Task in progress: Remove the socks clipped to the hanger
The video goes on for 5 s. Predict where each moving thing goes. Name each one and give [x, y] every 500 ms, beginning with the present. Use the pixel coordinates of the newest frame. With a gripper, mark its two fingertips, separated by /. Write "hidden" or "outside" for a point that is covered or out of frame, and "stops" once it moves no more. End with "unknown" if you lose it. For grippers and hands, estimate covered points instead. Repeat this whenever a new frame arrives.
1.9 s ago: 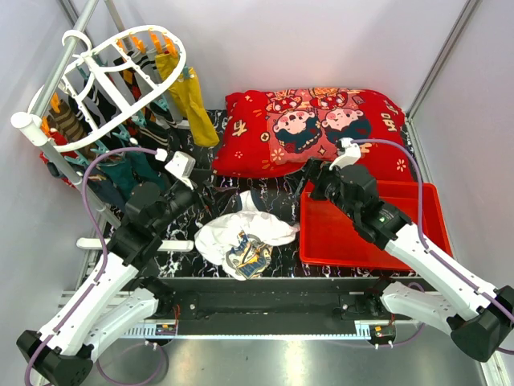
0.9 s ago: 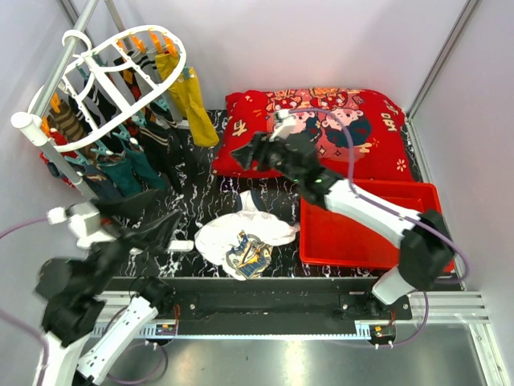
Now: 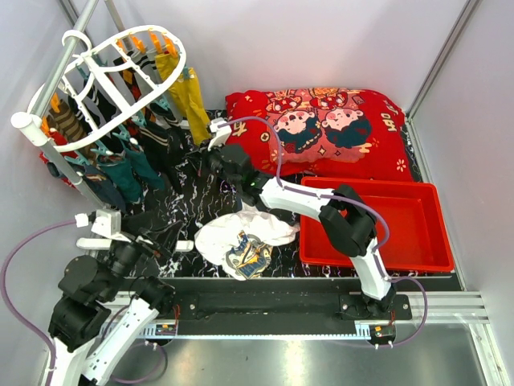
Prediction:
black sock with white stripes: [175, 135] [185, 135] [187, 140] [189, 142] [191, 144] [190, 146] [189, 146] [190, 150] [210, 183] [224, 191] [267, 201]
robot's left gripper: [153, 212]/[180, 219] [156, 186]/[182, 183] [131, 145]/[163, 141] [137, 116]/[170, 107] [144, 115]/[171, 106] [146, 116]/[169, 106] [146, 112]/[166, 102] [151, 110]/[166, 102] [158, 105]/[160, 104] [150, 110]/[170, 100] [150, 125]/[179, 119]
robot's right gripper: [189, 155]/[189, 155] [202, 157]/[202, 157] [199, 166]/[199, 166] [198, 167]/[198, 167] [201, 168]/[201, 168] [200, 172]/[200, 172] [199, 174]/[199, 174] [198, 176]/[198, 176] [199, 177]/[199, 177] [208, 177]/[208, 177] [286, 178]/[286, 178]

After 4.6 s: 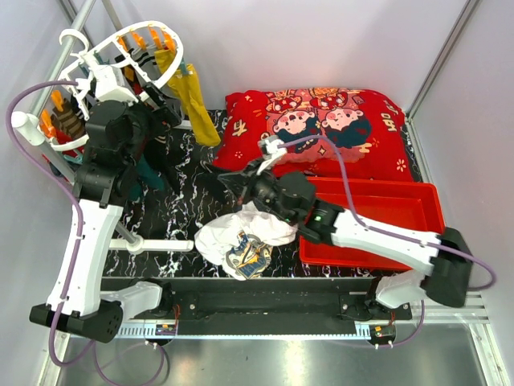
black sock with white stripes: [225, 187] [279, 205] [334, 223] [355, 228] [355, 228] hidden [355, 228] stops
black sock with white stripes: [159, 155] [160, 153] [162, 150] [162, 150] [162, 150] [163, 150] [164, 150] [164, 154] [166, 160] [166, 164] [165, 166]
teal sock: [121, 176] [122, 173] [123, 170] [123, 169] [125, 170] [126, 169] [127, 169] [132, 170] [130, 173] [126, 175] [122, 178]
robot's left gripper: [148, 113]/[176, 101] [147, 130]/[178, 126] [140, 152]/[171, 152] [126, 166]/[158, 167] [111, 175]/[145, 176] [107, 178]/[142, 177] [108, 179]/[143, 179] [100, 177]/[137, 171] [100, 150]/[135, 142] [116, 139]/[151, 133] [114, 130]/[147, 123]
robot's right gripper: [222, 176]/[222, 176] [312, 186]/[312, 186] [332, 203]/[353, 209] [272, 176]/[289, 174] [198, 174]/[211, 165] [175, 175]/[187, 166] [180, 173]/[180, 173] [179, 178]/[179, 178] [176, 196]/[176, 196] [176, 203]/[176, 203] [182, 198]/[182, 198]

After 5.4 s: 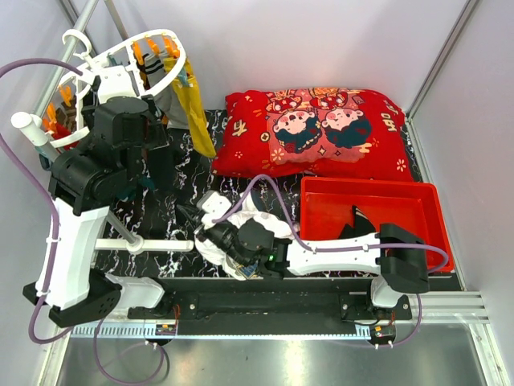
black sock with white stripes: [163, 169] [161, 176] [159, 181] [158, 180] [177, 200] [203, 217] [312, 192] [318, 225] stops
teal sock: [133, 169] [129, 169] [125, 169] [125, 168] [128, 171] [132, 173] [145, 169] [169, 153] [169, 147] [169, 146] [163, 147]
teal sock: [119, 177] [115, 177] [112, 177] [112, 177] [112, 178] [114, 179] [129, 179] [153, 166] [153, 162] [152, 162] [149, 162]
robot's left gripper: [114, 132]/[147, 125] [114, 131]/[142, 123] [103, 136]/[129, 128] [104, 134]/[123, 128] [113, 131]/[120, 129] [122, 132]/[139, 129] [140, 126]/[166, 122] [145, 127]/[181, 126] [131, 137]/[168, 136] [125, 151]/[161, 152] [119, 159]/[155, 160]
robot's right gripper: [180, 204]/[180, 204] [174, 211]/[174, 211] [172, 213]/[172, 213] [172, 214]/[172, 214] [171, 216]/[171, 216] [212, 208]/[212, 208] [311, 185]/[311, 185] [318, 210]/[334, 211] [259, 174]/[277, 169] [200, 159]/[212, 147] [164, 177]/[175, 160]

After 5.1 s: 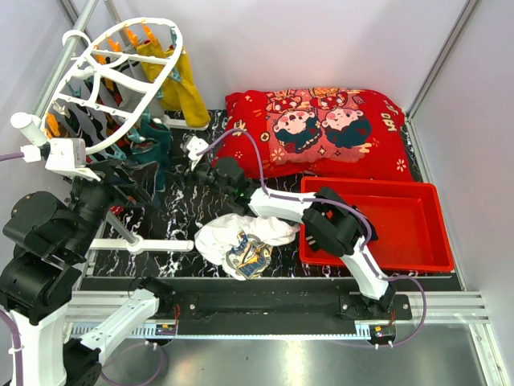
teal sock: [161, 147] [165, 147] [169, 150] [165, 158] [166, 159] [167, 164] [166, 180] [169, 179] [167, 163] [157, 165] [139, 181]
teal sock: [148, 162] [148, 162] [152, 163] [149, 166] [147, 167] [141, 171] [136, 173] [135, 177] [135, 172] [139, 172] [122, 177]
robot's left gripper: [119, 160]/[155, 161] [118, 163]/[154, 164] [119, 159]/[155, 159] [113, 145]/[150, 140] [117, 141]/[155, 138] [115, 144]/[150, 137] [132, 135]/[165, 132] [118, 135]/[148, 127] [117, 137]/[145, 128] [116, 138]/[142, 129] [109, 134]/[136, 124]
robot's right gripper: [164, 171]/[172, 159] [164, 164]/[173, 153] [176, 160]/[176, 160] [170, 164]/[170, 164] [171, 176]/[171, 176] [170, 179]/[170, 179] [167, 189]/[167, 189] [172, 186]/[172, 186] [176, 181]/[176, 181] [167, 187]/[167, 187] [148, 197]/[148, 197]

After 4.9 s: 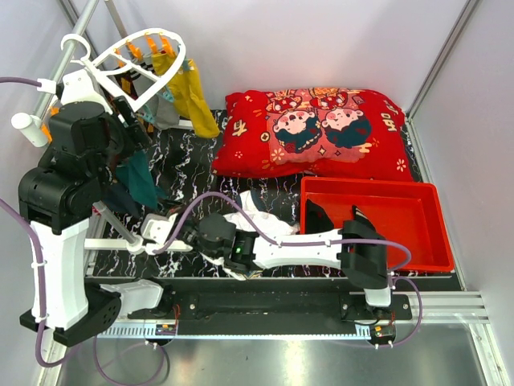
teal sock: [141, 179] [133, 188] [130, 191] [132, 190] [134, 191] [135, 192] [151, 210] [212, 198] [322, 202] [341, 211] [344, 211]
teal sock: [125, 177] [113, 178] [109, 179] [111, 179] [117, 179] [118, 179] [121, 179] [125, 178] [138, 175] [145, 170] [151, 169]
robot's left gripper: [111, 136]/[139, 126] [102, 139]/[124, 131] [88, 134]/[116, 123] [88, 141]/[115, 131] [102, 143]/[123, 136] [109, 141]/[118, 138] [111, 138]/[119, 136] [117, 135]/[130, 132] [119, 134]/[153, 128] [116, 140]/[155, 134] [114, 143]/[152, 138]
robot's right gripper: [152, 197]/[152, 197] [145, 199]/[145, 199] [143, 200]/[143, 200] [142, 201]/[142, 201] [144, 202]/[144, 202] [145, 204]/[145, 204] [149, 209]/[149, 209] [221, 189]/[221, 189] [323, 192]/[325, 193] [318, 202]/[336, 205] [256, 163]/[272, 157]

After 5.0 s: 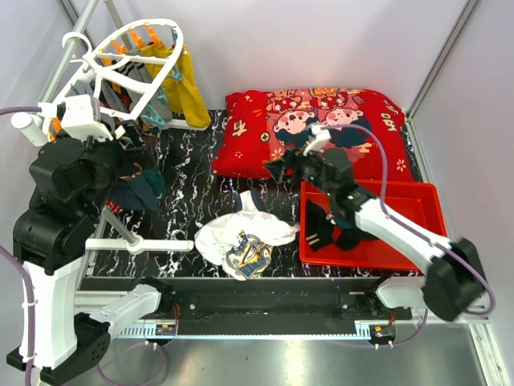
teal sock: [150, 170] [156, 165] [158, 165] [161, 166] [163, 168] [163, 170] [163, 176] [162, 181] [163, 184] stops
robot's left gripper: [115, 142]/[153, 137] [113, 144]/[152, 139] [112, 146]/[151, 141] [114, 150]/[152, 145] [110, 151]/[148, 144] [112, 149]/[151, 145] [123, 143]/[157, 139] [132, 142]/[163, 134] [134, 138]/[162, 128] [140, 134]/[162, 124] [141, 133]/[159, 124]
robot's right gripper: [265, 165]/[282, 161] [185, 170]/[195, 151] [160, 172]/[168, 153] [149, 166]/[152, 158] [160, 166]/[160, 166] [159, 160]/[159, 160] [158, 174]/[158, 174] [157, 174]/[157, 174] [160, 176]/[160, 176] stops

